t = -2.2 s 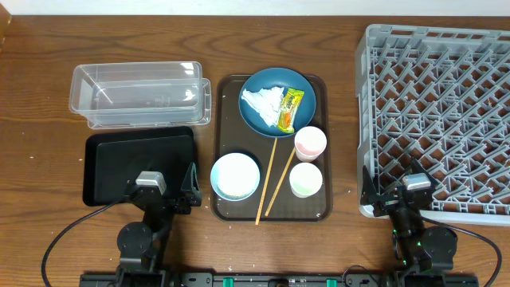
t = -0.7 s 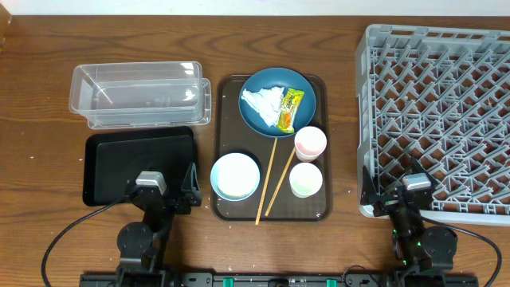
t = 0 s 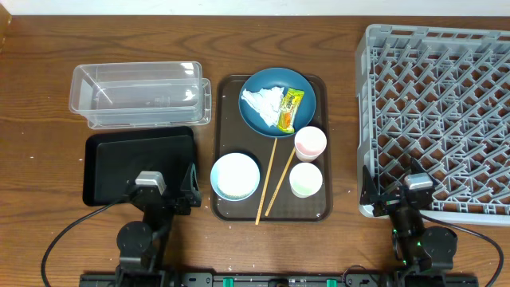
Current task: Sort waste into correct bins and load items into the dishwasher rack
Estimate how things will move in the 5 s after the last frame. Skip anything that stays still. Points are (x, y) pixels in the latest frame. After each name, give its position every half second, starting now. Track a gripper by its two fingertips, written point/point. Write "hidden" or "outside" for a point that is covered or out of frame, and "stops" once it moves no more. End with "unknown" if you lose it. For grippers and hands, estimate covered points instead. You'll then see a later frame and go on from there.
crumpled white napkin: (265, 104) (265, 104) (265, 104) (265, 104) (267, 104) (271, 103) (215, 81) (165, 83) hidden (158, 94) (158, 94)
yellow snack wrapper: (290, 110) (290, 110) (290, 110) (290, 110) (290, 110) (283, 106) (225, 77) (187, 79) hidden (186, 91) (186, 91)
robot's left gripper: (154, 165)/(193, 166) (154, 170)/(193, 168) (165, 158)/(204, 153) (220, 86)/(256, 90) (257, 102)/(288, 110) (273, 115)/(274, 115) (212, 70)/(213, 71) (155, 82)/(170, 79) (172, 98)/(193, 96) (262, 153)/(280, 160) (293, 187)/(297, 189)
robot's right gripper: (365, 166)/(407, 160) (374, 172)/(418, 169) (373, 173)/(417, 173) (373, 173)/(417, 173) (373, 174)/(417, 175) stops

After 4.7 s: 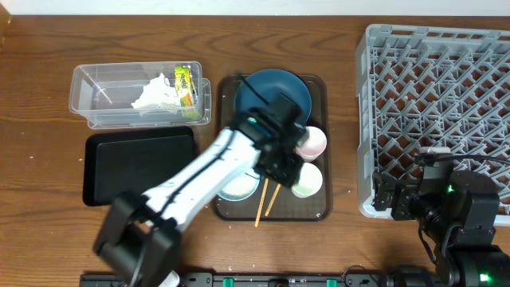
pale green cup: (305, 180) (299, 180) (301, 153) (310, 130) (320, 141) (320, 141) (341, 137) (362, 134) (420, 139) (494, 161) (503, 172)
robot's left gripper: (282, 173)/(299, 181) (294, 186)/(294, 186) (273, 127)/(274, 127) (293, 131)/(294, 131) (302, 140)/(303, 140) (303, 140)/(303, 140) (300, 140)/(305, 140) (225, 144)/(246, 141) (153, 149)/(179, 143) stops
robot's right gripper: (374, 175)/(418, 176) (374, 177)/(417, 179) (373, 170)/(417, 171) (330, 168)/(352, 135) (327, 163)/(337, 133) (328, 161)/(335, 137) (329, 160)/(334, 140) (344, 154)/(359, 149) (436, 137)/(461, 145) (508, 149)/outside (508, 152)/outside

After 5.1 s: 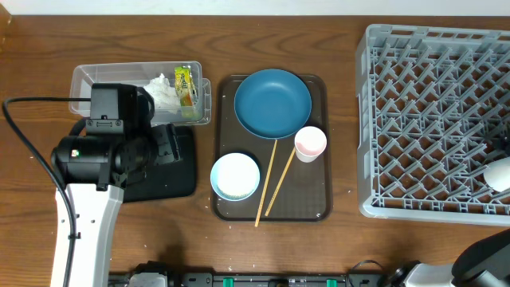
pink cup: (310, 143) (310, 143) (307, 141) (303, 139) (299, 125) (310, 125) (315, 130) (314, 129) (325, 129) (394, 144) (463, 158)
robot's left gripper: (150, 149)/(178, 143) (178, 124)/(206, 122) (265, 123)/(289, 130) (287, 146)/(292, 148) (285, 124)/(285, 124) (300, 130)/(300, 130) (302, 132)/(302, 132) (302, 133)/(302, 133) (291, 140)/(300, 136) (201, 145)/(220, 142) (174, 143)/(195, 140)
robot's right gripper: (505, 147)/outside (469, 131)/(500, 159) (419, 140)/(457, 158) (421, 141)/(459, 159) (405, 139)/(443, 150) (346, 145)/(362, 123) (326, 153)/(338, 127) (322, 148)/(330, 129) (328, 143)/(337, 131) (418, 132)/(440, 137) (467, 159)/(489, 171)

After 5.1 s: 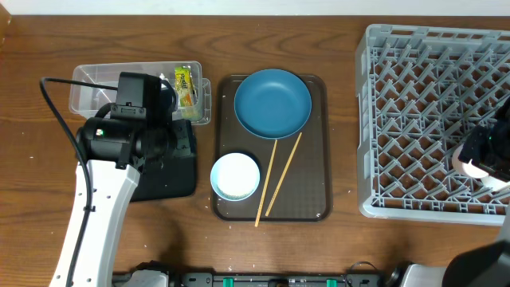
pink cup: (472, 160) (464, 165) (459, 167) stops
dark blue plate: (273, 104) (273, 104) (273, 104) (273, 104) (273, 104) (278, 104) (296, 94) hidden hidden hidden hidden
wooden chopstick: (266, 183) (266, 183) (266, 183) (266, 183) (266, 183) (268, 186) (273, 196) stops
robot's right gripper: (467, 160)/(489, 172) (456, 159)/(481, 173) (448, 154)/(474, 170) (370, 97)/(393, 100) (301, 107)/(321, 108) (310, 117)/(310, 118) (352, 84)/(352, 84) outside outside outside outside

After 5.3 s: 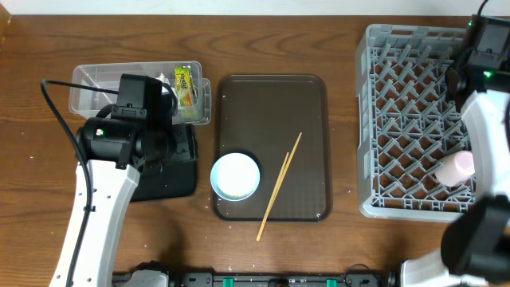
wooden chopstick: (273, 196) (273, 196) (273, 196) (277, 197) (281, 197) (299, 183) (329, 169) (391, 139) (395, 142) (397, 143) hidden
wooden chopstick: (284, 175) (284, 175) (284, 175) (285, 174) (287, 174) (300, 173) (306, 174) stops
robot's right gripper: (496, 69)/outside (378, 95)/(403, 98) (296, 152)/(315, 152) (271, 186)/(287, 188) (278, 193)/(284, 194) (304, 176)/(304, 176) (328, 167)/(328, 167) (399, 138)/(399, 138) (399, 137)/(414, 138) (364, 116)/(380, 116) (314, 162)/(329, 161)

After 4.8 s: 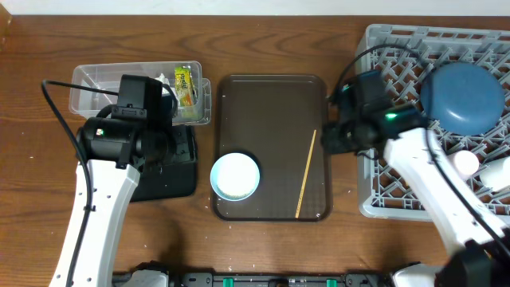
wooden chopstick: (306, 174) (306, 173) (312, 162) (371, 125) (403, 122) (398, 131) (392, 140) (390, 144) stops
light blue bowl of rice: (235, 176) (235, 176) (235, 176) (235, 176) (235, 176) (235, 176) (235, 176) (235, 176) (234, 174) (210, 160) (190, 151)
robot's left gripper: (170, 152)/(196, 147) (170, 152)/(196, 147) (170, 152)/(196, 147) (170, 151)/(197, 146) (204, 150)/(230, 148) (232, 161)/(260, 162) (234, 163)/(262, 165) (245, 164)/(272, 167) (259, 178)/(260, 179) (237, 154)/(238, 154) (191, 149)/(192, 149)
robot's right gripper: (323, 142)/(340, 141) (305, 176)/(317, 176) (311, 177)/(311, 177) (382, 124)/(382, 124) (401, 134)/(401, 134) (406, 137)/(412, 138) (406, 139)/(422, 141) (412, 136)/(440, 141) (411, 138)/(438, 143) stops

